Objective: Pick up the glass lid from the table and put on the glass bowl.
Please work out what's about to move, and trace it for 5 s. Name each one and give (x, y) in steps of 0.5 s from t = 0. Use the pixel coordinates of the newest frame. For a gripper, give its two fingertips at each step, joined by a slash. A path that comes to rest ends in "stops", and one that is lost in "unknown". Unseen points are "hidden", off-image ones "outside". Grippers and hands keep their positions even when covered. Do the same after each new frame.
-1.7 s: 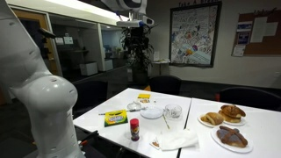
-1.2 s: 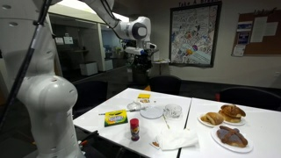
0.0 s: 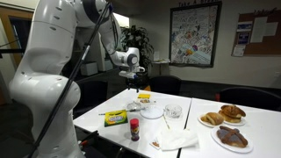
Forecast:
glass lid: (134, 106) (134, 106) (134, 106) (134, 106) (134, 106) (134, 106) (134, 106) (137, 104) (144, 101) (152, 98) (159, 103)
black pen: (138, 110) (138, 110) (138, 110) (138, 110) (138, 110) (138, 110) (138, 110) (137, 109) (136, 106) (134, 104) (134, 104)
gripper: (138, 92)/(130, 89) (138, 93)/(129, 91) (139, 96)/(131, 94) (139, 100)/(130, 97) (138, 101)/(130, 99) (136, 102)/(132, 101) (135, 101)/(133, 101) (135, 101)/(134, 101) (142, 94)/(141, 94) (152, 93)/(151, 92) (160, 98)/(160, 97)

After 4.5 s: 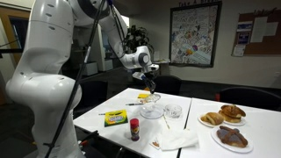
glass lid: (153, 98) (159, 103) (164, 108) (168, 105) (170, 105) (173, 107) stops
gripper: (153, 93)/(152, 92) (161, 99)/(160, 98) (165, 104)/(165, 102) (170, 101)/(169, 100) (172, 101)/(171, 100) (175, 102)/(175, 101) (175, 104)/(175, 103) (174, 104)/(174, 103) (173, 104)/(173, 103) (177, 103)/(176, 102) (175, 102)/(174, 101)

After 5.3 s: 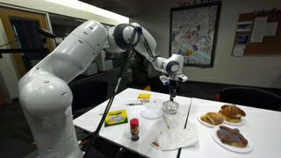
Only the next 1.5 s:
gripper: (172, 101)/(172, 100) (172, 101)/(172, 100) (170, 102)/(169, 101) (167, 91)/(164, 89)

